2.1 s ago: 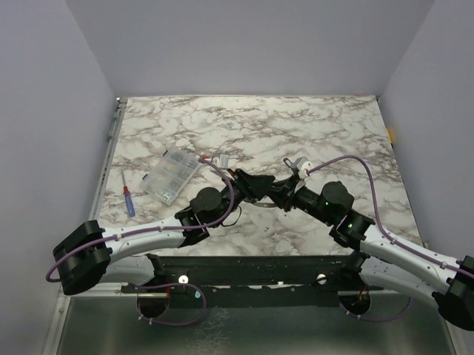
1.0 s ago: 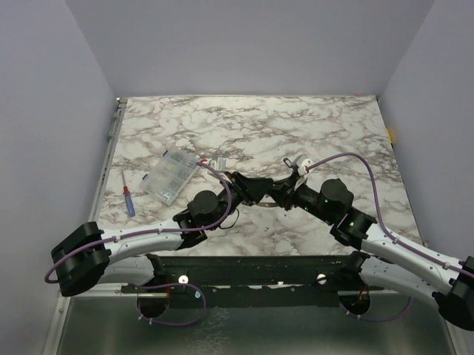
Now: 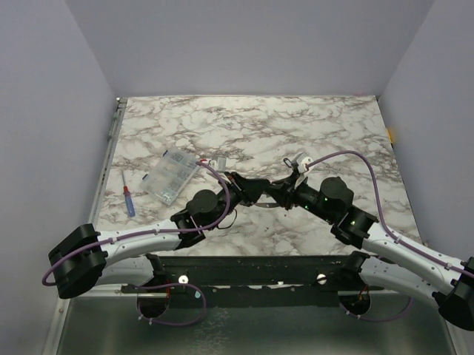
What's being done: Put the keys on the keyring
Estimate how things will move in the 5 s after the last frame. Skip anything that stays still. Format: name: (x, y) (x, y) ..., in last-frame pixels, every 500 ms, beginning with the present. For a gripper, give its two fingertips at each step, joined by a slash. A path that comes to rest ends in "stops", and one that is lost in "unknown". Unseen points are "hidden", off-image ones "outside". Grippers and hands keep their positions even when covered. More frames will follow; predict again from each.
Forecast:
metal keyring with yellow and blue tagged keys: (266, 200) (271, 198) (268, 204) (262, 216) (259, 222) (254, 224) (250, 229) (249, 230) (247, 227) (245, 224) (243, 221)
robot's left gripper: (265, 180)/(268, 180) (270, 180)/(270, 180) (267, 188)/(267, 188) (264, 200)/(264, 200) (257, 207)/(257, 207) (251, 211)/(251, 211) (246, 217)/(246, 217) (246, 216)/(246, 216) (245, 214)/(245, 214) (244, 210)/(244, 210) (245, 210)/(245, 210)
robot's right gripper: (264, 186)/(266, 184) (266, 186)/(269, 184) (270, 189)/(282, 175) (267, 192)/(272, 180) (259, 205)/(260, 197) (253, 201)/(254, 194) (250, 209)/(250, 202) (249, 214)/(249, 208) (248, 214)/(247, 208) (246, 214)/(245, 208) (244, 212)/(244, 211)

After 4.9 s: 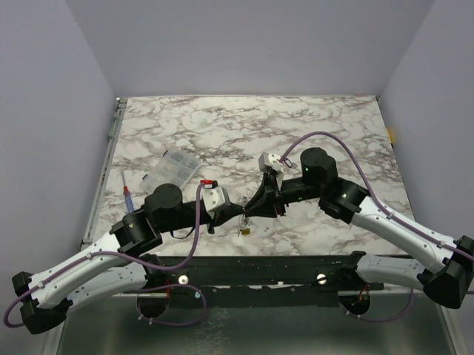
metal keyring with yellow and blue tagged keys: (242, 220) (244, 223) (248, 224) (249, 220) (249, 219) (250, 220) (252, 222) (253, 219) (250, 215) (241, 216) (241, 220)
robot's left gripper: (244, 210)/(244, 210) (245, 209)/(246, 211) (242, 199)/(248, 215) (230, 198)/(236, 212) (239, 196)/(243, 205) (247, 199)/(250, 208) (251, 206)/(251, 206) (250, 207)/(250, 207) (247, 203)/(247, 203) (236, 204)/(236, 204) (236, 210)/(236, 210)
robot's right gripper: (244, 214)/(244, 209) (245, 212)/(245, 212) (247, 208)/(247, 208) (250, 204)/(250, 204) (251, 204)/(251, 204) (251, 206)/(251, 206) (251, 205)/(251, 205) (253, 212)/(252, 195) (257, 192)/(263, 177) (271, 169)/(290, 167) (281, 171)/(295, 172)

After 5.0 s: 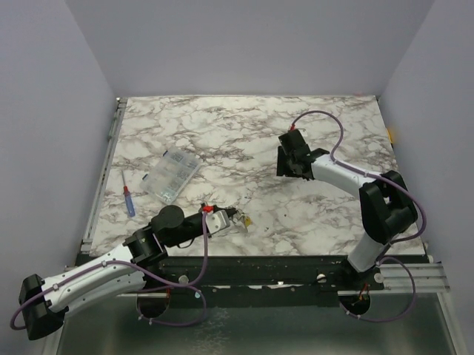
robot's right gripper: (281, 171)/(295, 172) (285, 166)/(294, 167) (286, 156)/(296, 158) (287, 158)/(297, 160) (289, 162)/(296, 163) (290, 162)/(295, 163) (292, 163)/(297, 164) (294, 167)/(302, 168) (293, 164)/(300, 166) (293, 167)/(300, 168) (292, 166)/(296, 167)

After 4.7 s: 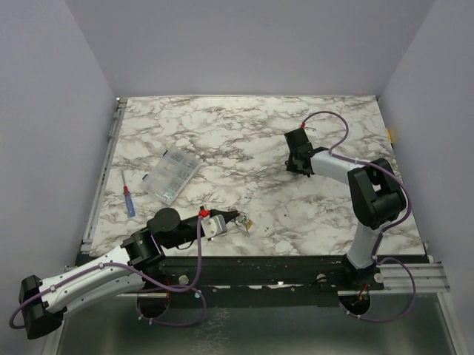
key with black tag: (289, 163) (288, 163) (288, 163) (288, 163) (289, 163) (289, 163) (289, 163) hidden (284, 162) (269, 171) (264, 190)
robot's right gripper: (292, 167)/(299, 168) (293, 166)/(296, 167) (292, 163)/(296, 164) (293, 164)/(296, 164) (294, 164)/(297, 164) (295, 163)/(297, 163) (297, 163)/(297, 163) (297, 155)/(297, 155) (286, 150)/(286, 150) (273, 161)/(273, 161) (264, 180)/(264, 180)

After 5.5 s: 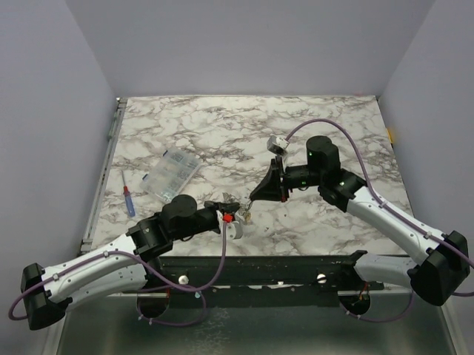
metal keyring with yellow and blue tagged keys: (237, 207) (233, 203) (230, 199) (234, 202) (238, 200) (238, 206) (239, 207) (242, 209) stops
key with black tag: (250, 203) (252, 205) (251, 209) (245, 209) (241, 213) (243, 209) (249, 197) (248, 183) (245, 193) (244, 199) (243, 200)
robot's left gripper: (240, 205)/(240, 205) (238, 206)/(238, 206) (234, 208)/(234, 208) (237, 201)/(237, 201) (237, 198)/(237, 198) (236, 197)/(236, 197) (234, 193)/(234, 193) (236, 196)/(236, 196) stops
robot's right gripper: (251, 195)/(251, 195) (252, 198)/(252, 198) (249, 203)/(249, 203) (244, 202)/(244, 202) (237, 208)/(237, 208) (239, 205)/(239, 205) (247, 195)/(247, 195) (247, 170)/(247, 170) (242, 187)/(242, 187) (241, 193)/(241, 193) (241, 194)/(241, 194)

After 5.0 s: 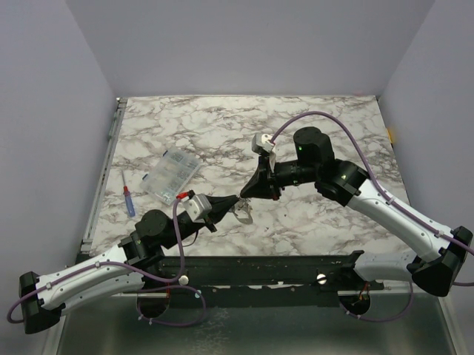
metal keyring with yellow and blue tagged keys: (242, 211) (242, 212) (242, 211) (242, 211) (241, 210) (240, 209) (241, 211) (241, 216) (237, 213) (233, 211) (231, 210)
key with black tag: (243, 200) (242, 200) (242, 200) (243, 200) (242, 200) (242, 198) (246, 196) (245, 190) (242, 195) (238, 201) (235, 201)
robot's right gripper: (241, 194)/(241, 194) (239, 193)/(239, 193) (240, 196)/(240, 196) (242, 196)/(242, 196) (239, 192)/(239, 192) (238, 192)/(238, 192) (246, 189)/(246, 189) (238, 184)/(238, 184) (238, 193)/(238, 193) (236, 195)/(236, 195) (232, 194)/(232, 194)

